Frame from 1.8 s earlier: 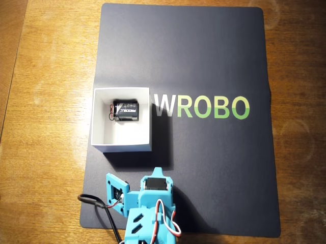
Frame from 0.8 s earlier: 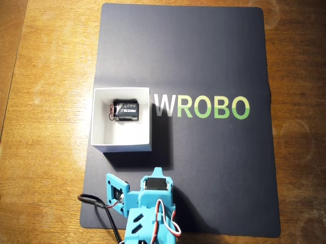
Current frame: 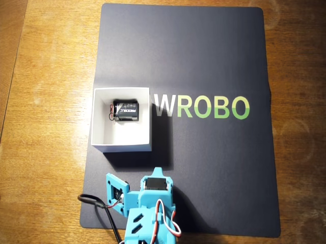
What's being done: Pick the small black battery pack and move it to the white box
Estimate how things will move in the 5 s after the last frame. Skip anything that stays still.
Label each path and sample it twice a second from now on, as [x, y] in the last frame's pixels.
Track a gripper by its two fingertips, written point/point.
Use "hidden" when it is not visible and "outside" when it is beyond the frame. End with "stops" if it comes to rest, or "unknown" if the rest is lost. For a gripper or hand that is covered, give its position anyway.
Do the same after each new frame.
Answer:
small black battery pack: [126, 110] [126, 110] [126, 110] [126, 110] [145, 116] [178, 126] [210, 135] [217, 137] stops
blue robot gripper: [158, 168]/[158, 172] [158, 168]/[158, 172] [158, 168]/[158, 172] [158, 168]/[158, 172] [158, 168]/[158, 172] [158, 168]/[158, 172] [158, 168]/[158, 172] [157, 168]/[157, 172] [159, 164]/[159, 168] [180, 141]/[178, 146] [219, 116]/[218, 121]

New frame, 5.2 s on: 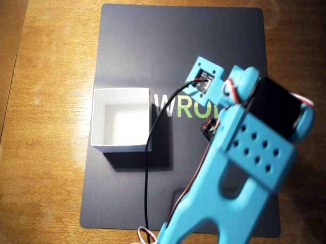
small black battery pack: [217, 137] [217, 137] [217, 137] [217, 137] [217, 137] [216, 136] [218, 136] [218, 137] [218, 139] [226, 123] [202, 111]
blue robot gripper: [235, 105]/[233, 111] [233, 110]/[228, 123] [231, 115]/[222, 134] [228, 120]/[217, 143] [223, 122]/[212, 145] [223, 123]/[212, 144] [226, 125]/[215, 145] [225, 129]/[215, 145] [225, 131]/[215, 147] [233, 115]/[223, 132] [205, 104]/[203, 117]

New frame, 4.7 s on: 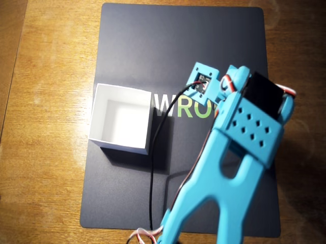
small black battery pack: [230, 115] [184, 108] [137, 100] [119, 99] [119, 102] [126, 113] [127, 109] [126, 117] [126, 117] [126, 116] [127, 114]
blue robot gripper: [237, 106]/[227, 124] [183, 103]/[186, 113] [130, 101]/[146, 103] [110, 98]/[128, 104] [112, 96]/[126, 111] [123, 103]/[127, 123] [125, 100]/[127, 119] [124, 108]/[126, 126] [124, 108]/[126, 127] [123, 107]/[126, 126] [123, 103]/[126, 126]

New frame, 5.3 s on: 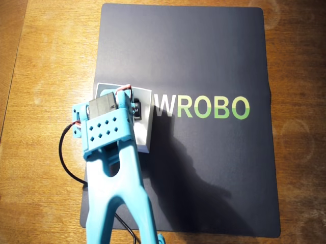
blue robot gripper: [122, 98]/[126, 126] [112, 70]/[117, 106] [116, 87]/[119, 123] [139, 130]/[139, 156] [145, 140]/[146, 159] [147, 148]/[148, 165] [149, 152]/[150, 168] [151, 157]/[151, 170] [152, 168]/[152, 172] stops

